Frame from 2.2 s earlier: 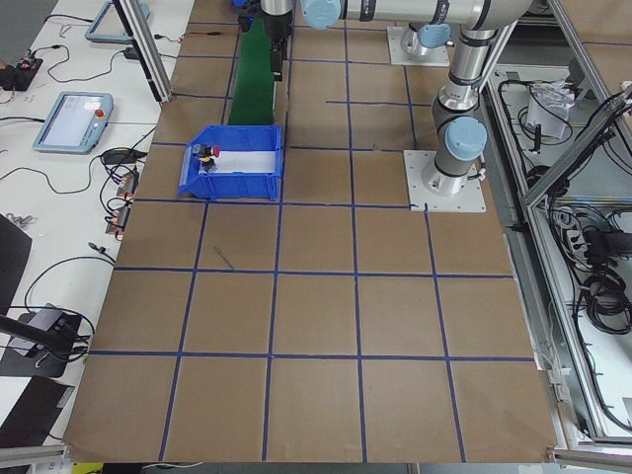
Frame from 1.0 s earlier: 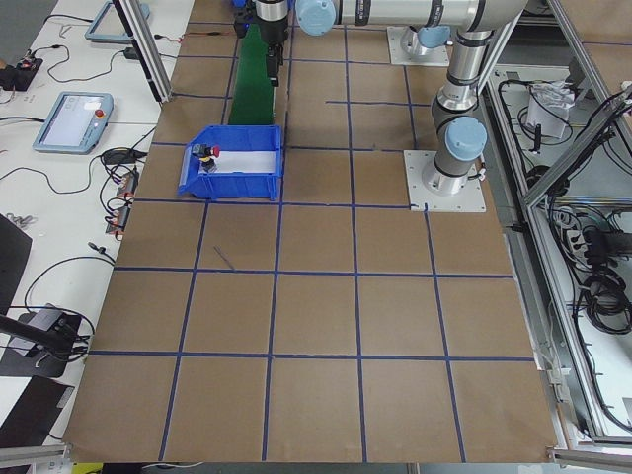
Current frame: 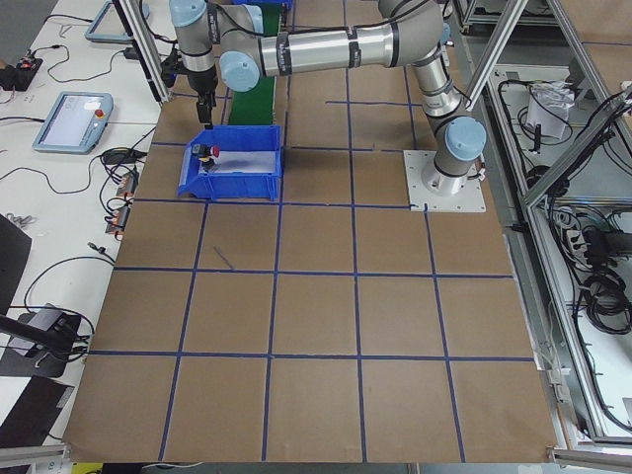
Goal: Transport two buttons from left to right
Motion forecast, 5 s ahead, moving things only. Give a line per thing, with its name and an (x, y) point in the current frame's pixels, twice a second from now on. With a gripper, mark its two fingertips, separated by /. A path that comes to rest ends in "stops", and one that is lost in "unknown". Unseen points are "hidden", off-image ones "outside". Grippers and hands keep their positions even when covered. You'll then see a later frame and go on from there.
red push button: (205, 151) (205, 151) (205, 151) (205, 151) (204, 150) (203, 149) (207, 129) (215, 111) (227, 98) (235, 92) (237, 98)
robot's left gripper: (210, 129)/(213, 108) (198, 148)/(201, 127) (200, 155)/(203, 135) (201, 159)/(205, 139) (202, 161)/(205, 143) (197, 154)/(199, 145) (196, 141)/(198, 133) (209, 110)/(210, 101) (225, 91)/(225, 84) (232, 100)/(232, 93) (233, 102)/(233, 94)

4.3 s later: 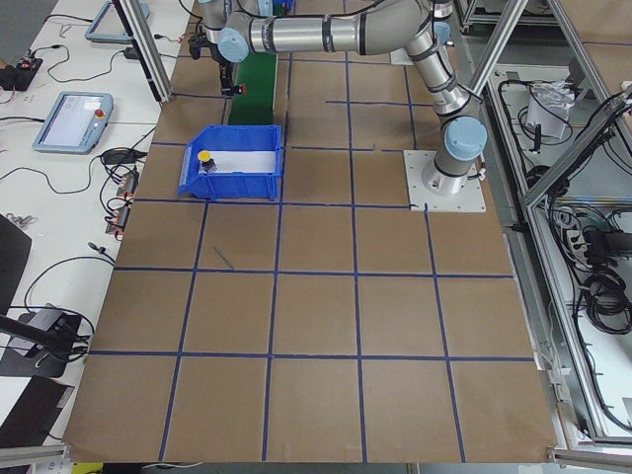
robot's left gripper: (230, 95)/(230, 88) (233, 102)/(233, 95) (235, 101)/(236, 87) (233, 96)/(233, 81) (229, 109)/(229, 90) (224, 106)/(226, 85) (223, 101)/(228, 80) (223, 103)/(228, 82) (224, 103)/(229, 83) (225, 104)/(230, 84) (229, 107)/(236, 88)

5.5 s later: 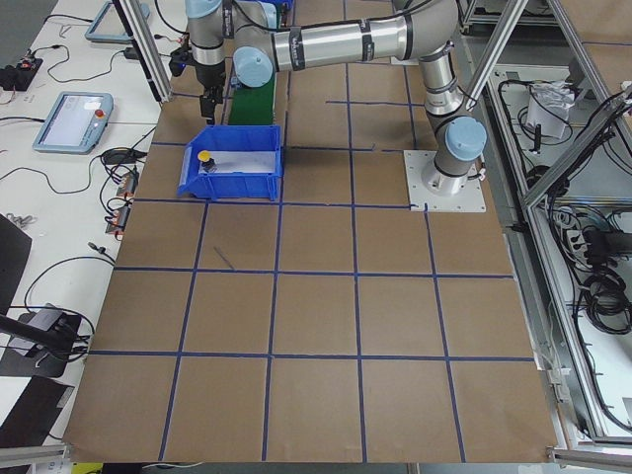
red push button: (242, 82) hidden hidden hidden hidden (243, 68) (242, 54) (242, 41) hidden hidden hidden
yellow push button: (206, 161) (206, 161) (206, 161) (206, 161) (206, 161) (209, 161) (219, 161) (229, 162) stops
robot's left gripper: (211, 125)/(219, 106) (204, 147)/(212, 128) (202, 155)/(209, 136) (201, 160)/(208, 140) (199, 164)/(206, 145) (198, 169)/(205, 150) (198, 168)/(203, 153) (198, 161)/(200, 155) (194, 152)/(196, 147) (204, 157)/(208, 143) (214, 157)/(218, 137)
robot's right gripper: outside (274, 8)/outside (251, 35)/(253, 23) (240, 59)/(243, 45) (232, 71)/(234, 56) (233, 76)/(235, 62) (235, 75)/(235, 67) (233, 61)/(233, 54) (237, 16)/(236, 11) outside outside

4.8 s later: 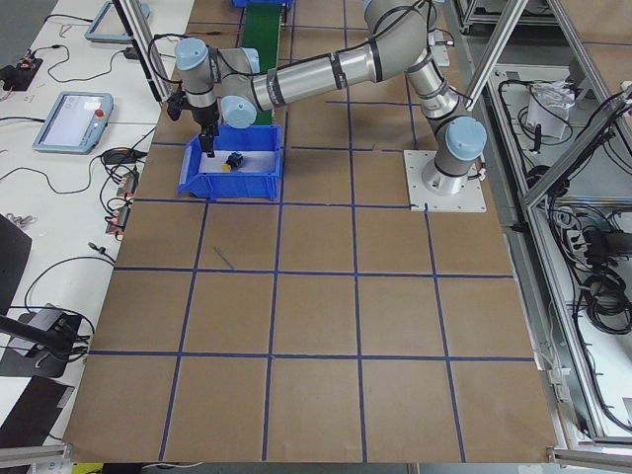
robot's left gripper: (211, 157)/(216, 137) (214, 154)/(218, 135) (210, 152)/(222, 133) (205, 147)/(228, 133) (214, 149)/(238, 138) (213, 155)/(239, 147) (214, 160)/(240, 155) (214, 159)/(240, 155) (215, 157)/(241, 154) (218, 161)/(244, 158) (218, 162)/(244, 160)

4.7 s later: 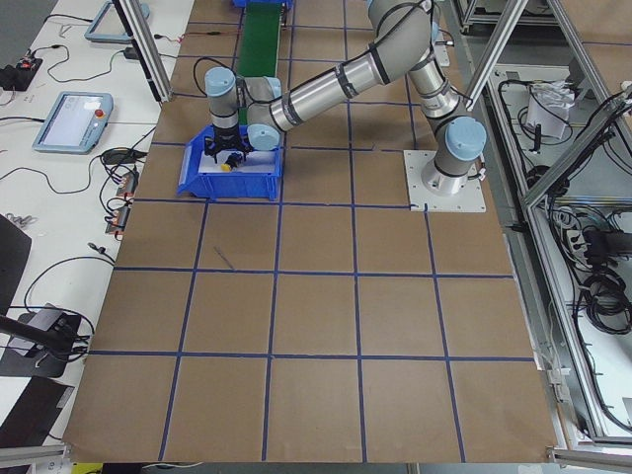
yellow push button: (232, 162) (232, 162) (232, 162) (228, 162) (225, 158) (224, 147) (230, 129) (236, 112) (240, 106) (242, 109) (245, 109)
robot's left gripper: (218, 162)/(244, 160) (218, 162)/(244, 159) (218, 160)/(243, 159) (221, 162)/(238, 160) (220, 158)/(232, 157) (219, 145)/(232, 144) (224, 127)/(237, 126) (230, 110)/(242, 107) (235, 101)/(247, 99) (234, 103)/(245, 101) (230, 103)/(251, 97)

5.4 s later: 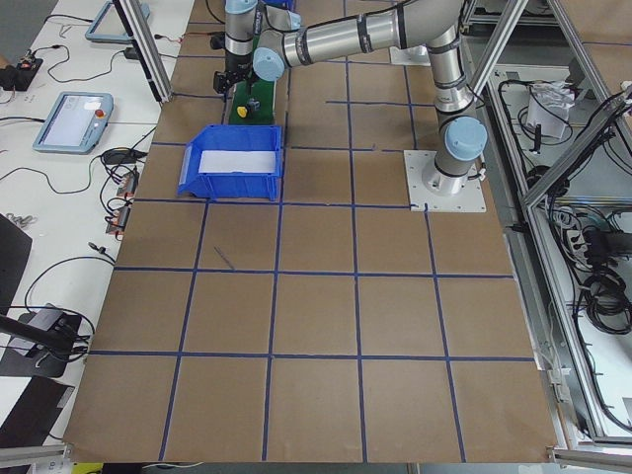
yellow push button: (248, 108) (248, 105) (248, 102) (249, 100) (249, 97) (250, 95) (250, 92) (250, 89) (250, 87) stops
robot's left gripper: (225, 101)/(247, 94) (222, 103)/(242, 92) (239, 104)/(252, 86) (277, 103)/(280, 81) (272, 108)/(274, 86) (273, 105)/(275, 84) (274, 104)/(277, 84) (272, 98)/(275, 79) (271, 91)/(275, 70) stops
robot's right gripper: outside outside outside outside outside outside outside outside outside outside (290, 11)/outside

